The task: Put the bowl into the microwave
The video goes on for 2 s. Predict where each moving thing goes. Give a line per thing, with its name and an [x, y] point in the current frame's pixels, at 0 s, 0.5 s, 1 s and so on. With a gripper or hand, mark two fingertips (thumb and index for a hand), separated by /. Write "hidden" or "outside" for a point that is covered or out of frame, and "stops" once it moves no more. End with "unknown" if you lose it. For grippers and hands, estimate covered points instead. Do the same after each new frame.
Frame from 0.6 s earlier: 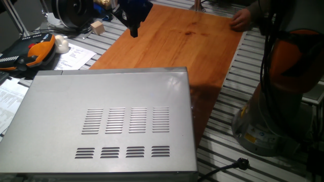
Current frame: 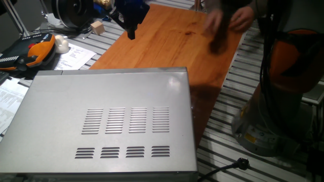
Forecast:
robot gripper: [133, 39]/[130, 37] [132, 41]/[129, 38] [132, 38]/[130, 36] [134, 33]/[132, 31] [135, 26]/[133, 24]
human hand on the left: [215, 31]/[209, 36] [209, 52]/[205, 57] [207, 59]/[205, 63] [209, 56]/[208, 61] [209, 55]/[208, 61]
human hand on the right: [231, 20]/[229, 26] [215, 67]/[214, 80] [202, 92]/[202, 107] [193, 101]/[193, 113] [193, 101]/[193, 113]

